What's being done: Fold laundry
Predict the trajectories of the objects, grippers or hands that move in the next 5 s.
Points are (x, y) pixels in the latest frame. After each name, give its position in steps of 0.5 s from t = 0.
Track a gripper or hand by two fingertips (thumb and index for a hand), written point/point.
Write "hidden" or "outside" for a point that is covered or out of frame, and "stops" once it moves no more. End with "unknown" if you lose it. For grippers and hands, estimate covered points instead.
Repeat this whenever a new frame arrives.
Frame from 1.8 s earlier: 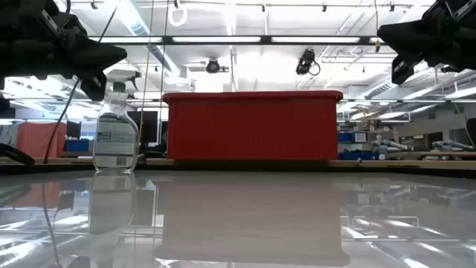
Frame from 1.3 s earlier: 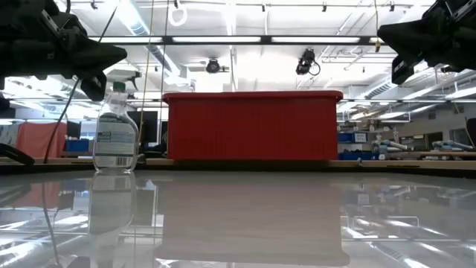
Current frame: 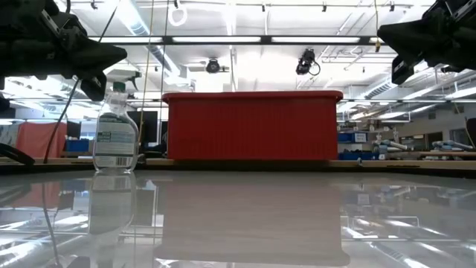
human hand: outside outside outside outside outside outside outside (39, 18)/(63, 2) outside outside (31, 27)/(91, 12)
robot's left gripper: (127, 55)/(126, 53) (131, 49)/(130, 47) (114, 13)/(113, 12) (161, 45)/(162, 44) (197, 59)/(199, 56) (207, 100)/(217, 94) (215, 117)/(224, 115) (218, 123)/(220, 123) (221, 90)/(222, 89) (210, 119)/(220, 118) (214, 130)/(217, 130)
robot's right gripper: (377, 33)/(375, 37) (379, 20)/(376, 23) (389, 26)/(389, 29) (325, 36)/(327, 41) (292, 54)/(299, 62) (289, 64)/(297, 73) (291, 71)/(301, 79) (292, 71)/(300, 78) (295, 73)/(299, 76) (290, 70)/(300, 78) (293, 71)/(304, 81)

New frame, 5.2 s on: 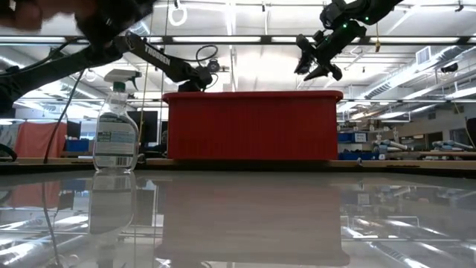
teal patterned shirt: hidden (234, 115) (245, 78) (246, 53) (254, 63) (361, 115) (376, 171) (376, 171) (376, 170) (394, 145) (360, 127)
robot's left gripper: (216, 127)/(216, 127) (232, 73)/(232, 73) outside outside outside outside outside (246, 90)/(254, 69) (227, 113)/(228, 95) (294, 69)/(291, 51) (299, 17)/outside
robot's right gripper: (295, 72)/(303, 80) (294, 73)/(296, 75) (288, 60)/(288, 61) (305, 39)/(305, 40) (333, 51)/(334, 51) (372, 99)/(373, 99) (363, 79)/(369, 96) (338, 123)/(351, 142) (316, 93)/(316, 94) outside outside

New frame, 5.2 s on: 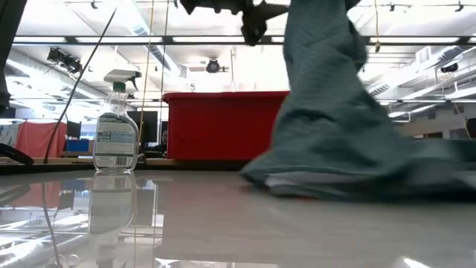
teal patterned shirt: (346, 119) (325, 103) (322, 98) (332, 99) (298, 99) (214, 83) (213, 87) (258, 137) (249, 158) (251, 159) (257, 147)
robot's left gripper: (287, 11)/outside (275, 73)/(279, 59) (276, 86)/(283, 76) (303, 79)/(304, 63) (245, 82)/(245, 82) outside outside (194, 65)/(202, 57) (167, 80)/(163, 62) (163, 123)/(137, 126) (224, 105)/(223, 106)
robot's right gripper: outside outside outside outside outside outside (348, 7)/(348, 8) (346, 62)/(355, 68) (334, 62)/(342, 84) (329, 79)/(343, 102) (343, 126)/(361, 145)

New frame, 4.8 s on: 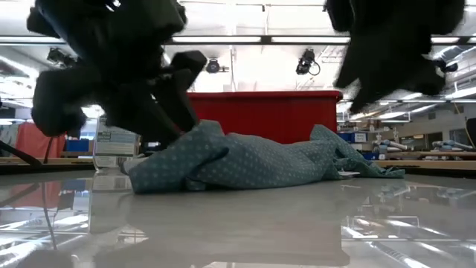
teal patterned shirt: (254, 160) (260, 127) (253, 130) (265, 117) (277, 103) (259, 93) (249, 94) (245, 111) (238, 134) stops
robot's left gripper: (203, 140)/(189, 149) outside (213, 17)/(213, 17) (198, 34)/(198, 34) outside outside outside outside outside outside (165, 14)/outside
robot's right gripper: (335, 99)/(349, 120) (318, 81)/(333, 100) (314, 119)/(345, 150) (306, 194)/(337, 215) (368, 76)/(369, 77) outside outside outside outside (272, 75)/(281, 87) (321, 162)/(333, 162)

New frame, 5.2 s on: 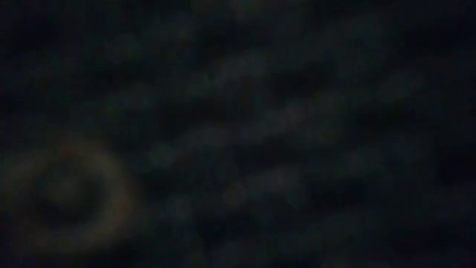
teal patterned shirt: (238, 134) (238, 134) (238, 134) (238, 134) (238, 134) (238, 134) (238, 134) (238, 134) (238, 136) (236, 148) (235, 159)
robot's left gripper: (181, 29)/(185, 16) (177, 78)/(181, 67) (156, 106)/(160, 94) (178, 114)/(184, 101) (177, 119)/(185, 106) (169, 127)/(176, 115) (174, 126)/(181, 114) (184, 112)/(192, 93) (209, 148)/(217, 130) (229, 131)/(229, 130) (213, 29)/(213, 29)
robot's right gripper: (352, 172)/(364, 174) (348, 71)/(364, 89) (316, 135)/(330, 139) (369, 65)/(374, 87) (295, 131)/(301, 138) (300, 180)/(301, 180) (303, 44)/(303, 44) outside/(475, 117) (424, 54)/(421, 78) (377, 148)/(384, 157) (323, 66)/(323, 67)

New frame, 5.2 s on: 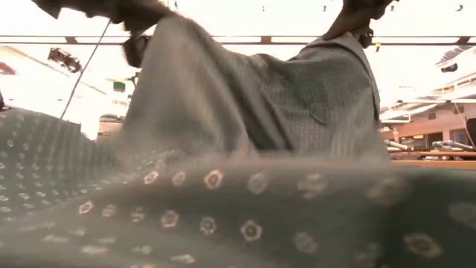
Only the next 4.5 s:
teal patterned shirt: (234, 164) (234, 172) (234, 181) (234, 190) (234, 190) (234, 189) (235, 188) (233, 186) (218, 190) (212, 192)
robot's left gripper: (180, 25)/(180, 24) (139, 84)/(144, 62) (213, 89)/(215, 71) (267, 131)/(266, 121) (262, 154)/(262, 150) (270, 124)/(270, 115) (257, 149)/(255, 138) (229, 126)/(229, 125) (155, 78)/(155, 78) (146, 87)/(146, 87)
robot's right gripper: (327, 43)/(327, 44) (336, 101)/(336, 101) (336, 89)/(336, 89) (329, 95)/(329, 96) (328, 95)/(328, 96) (319, 89)/(319, 89) (316, 77)/(316, 77) (306, 59)/(306, 61) (291, 96)/(296, 104) (311, 140)/(309, 142)

